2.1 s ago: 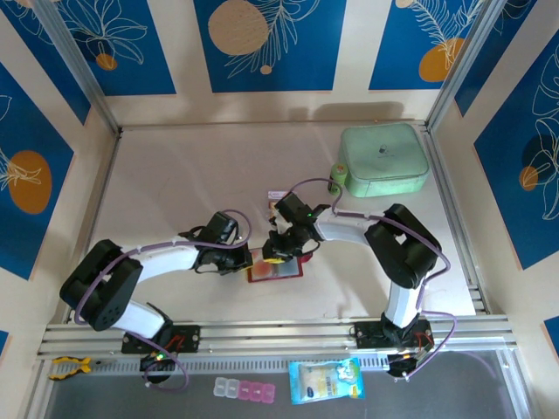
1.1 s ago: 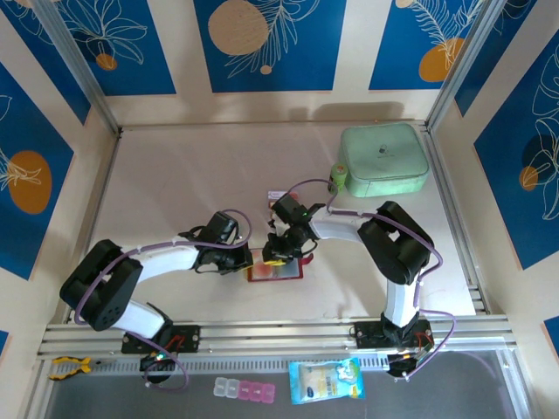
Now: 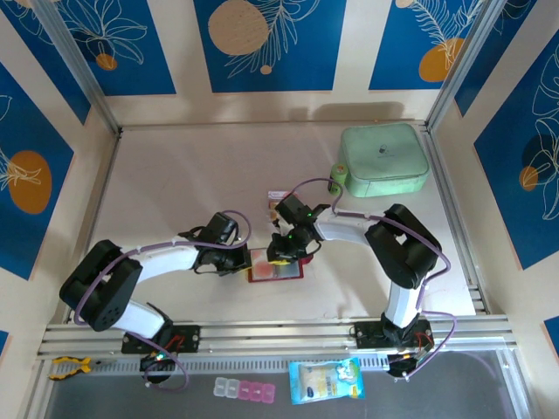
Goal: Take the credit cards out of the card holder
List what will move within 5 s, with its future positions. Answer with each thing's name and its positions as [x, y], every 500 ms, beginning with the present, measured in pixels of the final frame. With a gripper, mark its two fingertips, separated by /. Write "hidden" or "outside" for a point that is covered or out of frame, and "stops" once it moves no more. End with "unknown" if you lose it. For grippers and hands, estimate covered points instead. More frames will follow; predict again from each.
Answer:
white and red credit card: [262, 264] [262, 264] [264, 264] [264, 264] [265, 264] [265, 264] [265, 264] [270, 263] [274, 263] [271, 264] [277, 264]
robot's right gripper: [272, 261]/[277, 261] [271, 261]/[275, 261] [271, 260]/[275, 260] [273, 261]/[276, 262] [275, 261]/[278, 262] [272, 261]/[275, 262] [273, 261]/[274, 261] [280, 258]/[280, 258] [283, 259]/[283, 259] [279, 259]/[279, 259] [285, 258]/[285, 258]

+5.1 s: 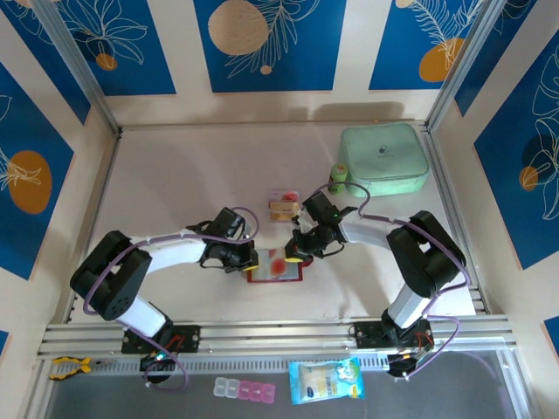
white and red credit card: [279, 264] [282, 259] [280, 261] [278, 262] [284, 249] [287, 226] [286, 205] [285, 191] [285, 193] stops
robot's left gripper: [257, 265]/[257, 265] [255, 265]/[255, 265] [254, 264]/[255, 264] [254, 265]/[255, 265] [251, 261]/[253, 261] [248, 262]/[249, 262] [245, 262]/[247, 261] [244, 263]/[246, 262] [242, 263]/[244, 262] [236, 260]/[241, 259] [211, 252]/[238, 244]
robot's right gripper: [287, 258]/[287, 258] [288, 255]/[288, 255] [283, 258]/[285, 258] [281, 260]/[282, 260] [289, 246]/[289, 246] [295, 230]/[295, 229] [293, 203]/[293, 203] [291, 184]/[291, 184] [292, 192]/[292, 191] [296, 201]/[297, 197] [301, 212]/[318, 191]

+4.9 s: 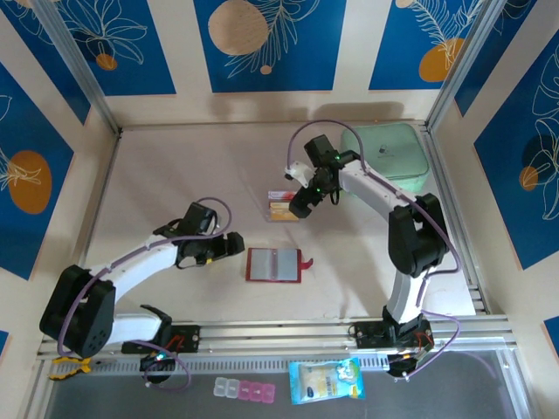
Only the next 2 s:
robot's left gripper: [216, 256]/[240, 248] [183, 235]/[213, 230] [153, 219]/[186, 217] [157, 206]/[188, 205] [166, 199]/[196, 200]
robot's right gripper: [298, 210]/[314, 188] [328, 219]/[354, 205] [350, 206]/[379, 204] [355, 195]/[383, 195] [353, 193]/[381, 192]

